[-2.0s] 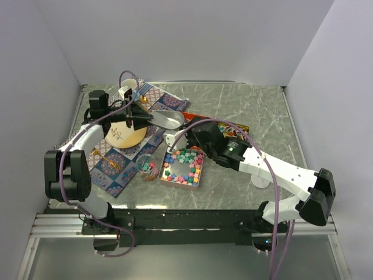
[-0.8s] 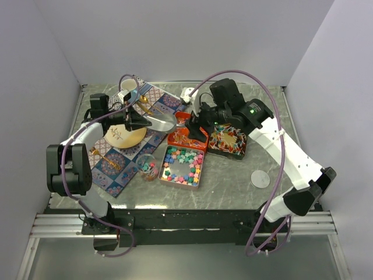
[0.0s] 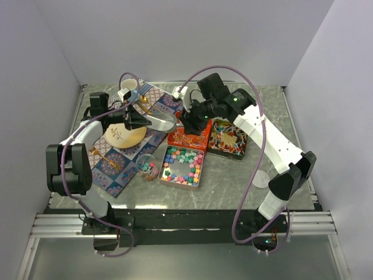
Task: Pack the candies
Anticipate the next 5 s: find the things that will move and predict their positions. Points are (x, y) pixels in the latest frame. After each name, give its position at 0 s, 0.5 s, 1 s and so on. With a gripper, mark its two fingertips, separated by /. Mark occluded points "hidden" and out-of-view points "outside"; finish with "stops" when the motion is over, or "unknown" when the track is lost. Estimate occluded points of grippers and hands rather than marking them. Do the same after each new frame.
metal scoop: (164, 122) (164, 122) (169, 128) (201, 145) (203, 157) (196, 161) (193, 160) (190, 159) (187, 161) (183, 164) (178, 168)
robot's left gripper: (151, 123)/(151, 123) (151, 122)/(151, 122) (151, 124)/(151, 120) (121, 108)/(127, 101) (123, 121)/(130, 113) (123, 120)/(129, 113) (121, 120)/(127, 112) (118, 119)/(125, 111) (117, 122)/(123, 114) (116, 124)/(122, 115) (114, 123)/(120, 115)
robot's right gripper: (185, 133)/(188, 123) (182, 132)/(185, 123) (186, 130)/(187, 126) (221, 149)/(222, 145) (215, 156)/(216, 151) (215, 164)/(216, 160) (214, 162)/(216, 158) (221, 155)/(221, 150) (214, 152)/(213, 148) (215, 148)/(213, 145) (202, 153)/(200, 149)

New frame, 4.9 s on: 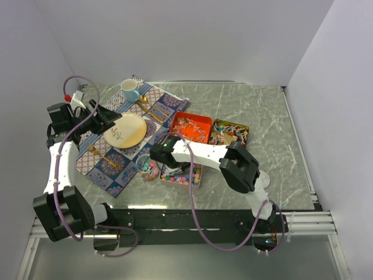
metal scoop: (178, 166) (178, 173) (178, 169) (180, 155) (175, 144) (164, 147) (157, 152) (156, 151) (156, 150) (155, 150) (150, 134)
square tin of star candies: (181, 167) (180, 176) stops
robot's left gripper: (114, 123)/(121, 115) (114, 125)/(120, 116) (113, 126)/(120, 117) (112, 124)/(119, 115) (105, 125)/(113, 116) (99, 128)/(106, 119) (98, 129)/(105, 120) (98, 131)/(105, 121) (98, 129)/(105, 120) (98, 129)/(105, 120) (112, 123)/(115, 115)
robot's right gripper: (205, 152)/(203, 148) (206, 164)/(204, 161) (202, 164)/(201, 160) (207, 161)/(205, 157) (203, 128)/(202, 124) (186, 136)/(184, 132) (188, 140)/(185, 136) (186, 133)/(183, 130) (182, 129)/(179, 126) (180, 130)/(177, 127) (183, 123)/(182, 118)

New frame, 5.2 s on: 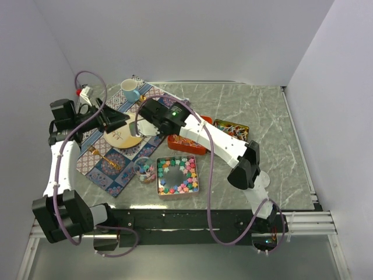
metal scoop: (148, 128) (144, 124) (144, 122) (147, 118) (147, 116) (148, 116) (151, 116) (167, 118) (192, 123) (201, 128) (192, 132)
robot's left gripper: (125, 122)/(128, 116) (128, 125)/(132, 118) (138, 122)/(138, 121) (141, 120)/(141, 120) (141, 119)/(141, 119) (142, 119)/(142, 119) (142, 119)/(142, 119) (107, 96)/(111, 88) (111, 112)/(117, 104) (116, 113)/(122, 106) (116, 115)/(123, 107)
robot's right gripper: (180, 122)/(179, 118) (177, 122)/(177, 117) (171, 125)/(171, 121) (173, 126)/(175, 117) (169, 121)/(171, 112) (167, 123)/(169, 115) (166, 122)/(168, 118) (188, 112)/(189, 108) (216, 117)/(217, 113) (218, 123)/(217, 119) (213, 127)/(212, 123)

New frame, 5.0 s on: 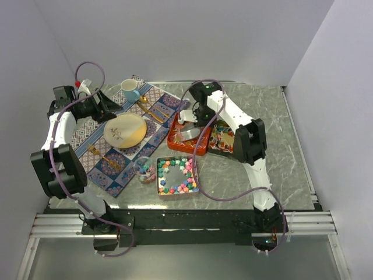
dark gold tin of lollipops: (227, 139) (227, 139) (227, 139) (229, 140) (231, 141) (233, 142) stops
robot's left gripper: (117, 116)/(123, 108) (116, 119)/(123, 111) (120, 121)/(127, 114) (119, 120)/(127, 114) (120, 122)/(129, 116) (120, 121)/(129, 116) (123, 122)/(132, 117) stops
robot's right gripper: (211, 127)/(210, 124) (208, 133)/(207, 129) (206, 133)/(206, 130) (203, 134)/(203, 131) (210, 137)/(210, 133) (213, 137)/(214, 134) (209, 137)/(210, 134) (208, 137)/(209, 133) (203, 141)/(204, 137) (202, 140)/(203, 137) (207, 141)/(208, 138)

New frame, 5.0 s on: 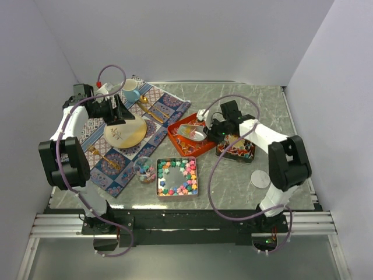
metal scoop: (194, 133) (180, 124) (164, 149) (156, 160) (152, 162) (155, 158) (200, 121) (249, 134) (250, 126) (246, 129) (243, 138)
robot's left gripper: (126, 122)/(135, 117) (119, 117)/(130, 111) (102, 114)/(113, 107) (100, 119)/(111, 112) (100, 121)/(111, 115) (100, 122)/(111, 115) (142, 104)/(151, 101) (179, 104)/(187, 102) (173, 110)/(181, 107) (157, 111)/(164, 106) (150, 114)/(157, 109)
robot's right gripper: (207, 140)/(208, 137) (198, 129)/(199, 125) (182, 148)/(181, 145) (175, 153)/(174, 150) (175, 151)/(173, 148) (174, 148)/(172, 145) (231, 121)/(231, 118) (268, 138)/(269, 135) (276, 124)/(276, 120) (267, 129)/(266, 125) (266, 126)/(263, 124)

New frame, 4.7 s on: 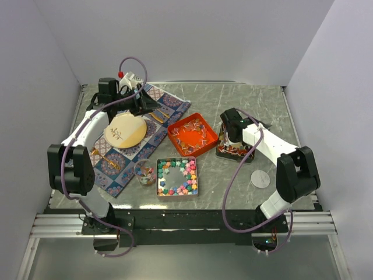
metal scoop: (244, 132) (242, 141) (232, 138) (238, 142) (237, 145) (232, 146) (230, 144) (231, 140) (229, 138) (228, 142) (228, 146)
orange tray of lollipops: (193, 135) (193, 135) (192, 135) (192, 135) (191, 135) (190, 135) (188, 134) (187, 133) (185, 132) stops
dark gold tin of lollipops: (236, 142) (240, 145) (240, 144) (240, 144) (238, 144) (233, 143) (232, 143) (231, 142) (228, 140) stops
robot's left gripper: (153, 110)/(161, 106) (148, 113)/(156, 108) (145, 112)/(153, 107) (146, 112)/(153, 107) (145, 115)/(153, 110) (138, 114)/(147, 110) (136, 113)/(145, 109) (129, 106)/(139, 103) stops
robot's right gripper: (269, 130)/(268, 126) (266, 129)/(263, 127) (251, 126)/(249, 124) (264, 141)/(262, 139) (260, 141)/(259, 138) (249, 151)/(248, 148) (247, 154)/(247, 151) (244, 152)/(244, 149) (239, 150)/(239, 147) (235, 155)/(236, 150) (236, 156)/(237, 154)

